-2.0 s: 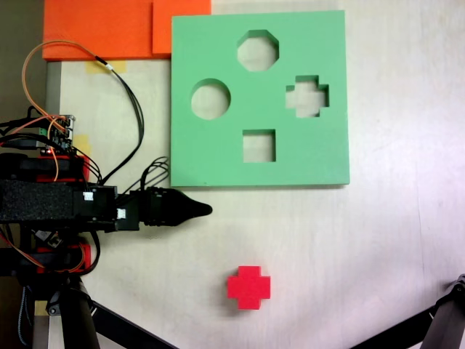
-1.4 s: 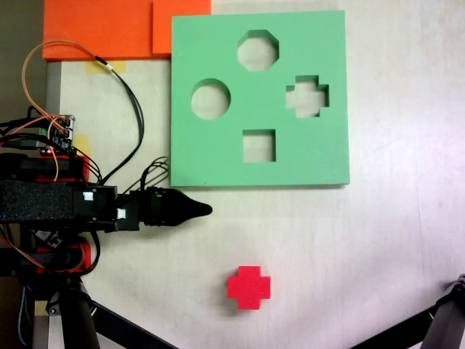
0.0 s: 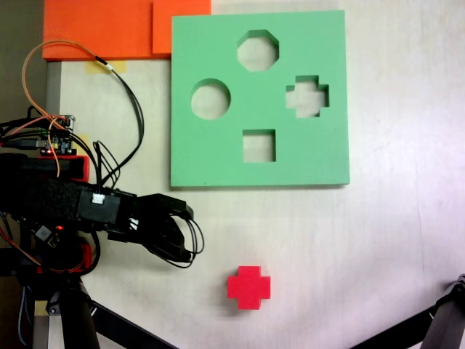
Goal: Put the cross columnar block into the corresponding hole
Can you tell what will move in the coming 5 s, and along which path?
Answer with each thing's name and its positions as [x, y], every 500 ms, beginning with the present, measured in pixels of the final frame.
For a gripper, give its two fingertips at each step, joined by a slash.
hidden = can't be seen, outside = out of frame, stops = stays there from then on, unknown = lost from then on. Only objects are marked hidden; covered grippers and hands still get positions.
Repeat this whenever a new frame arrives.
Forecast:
red cross-shaped block: [248, 287] [248, 287] [248, 287] [248, 287] [248, 287] [248, 287] [249, 286] [246, 272] [240, 222] [225, 136] [252, 115]
gripper: [206, 245]/[182, 219] [204, 260]/[180, 229] [249, 303]/[197, 240] [269, 314]/[220, 252] [277, 314]/[230, 255] [269, 304]/[233, 258] [259, 299]/[227, 258] [255, 292]/[224, 253] [262, 219]/[221, 187] [245, 123]/[196, 109] [274, 123]/[226, 108]

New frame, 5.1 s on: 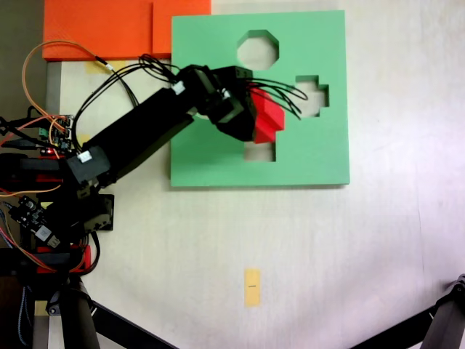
red cross-shaped block: [259, 114] [294, 92] [296, 91] [299, 90] [302, 89] [305, 89] [307, 90] stops
gripper: [283, 117]/[235, 103] [317, 94]/[269, 81] [320, 93]/[273, 80] [324, 92]/[278, 79] [326, 90]/[280, 77] [326, 93]/[281, 80] [330, 97]/[285, 84] [341, 99]/[298, 85] [349, 91]/[270, 70] [227, 134]/[192, 136] [241, 206]/[213, 200]

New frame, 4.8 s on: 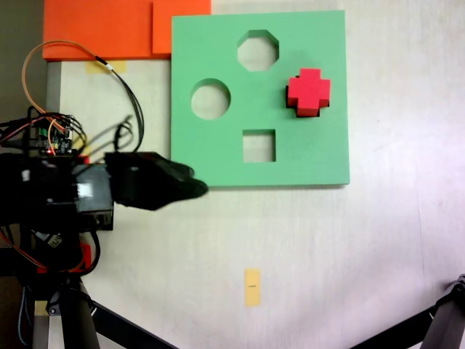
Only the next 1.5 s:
gripper: [225, 175]/[192, 176] [223, 218]/[193, 212] [210, 210]/[182, 209] [210, 211]/[182, 209]

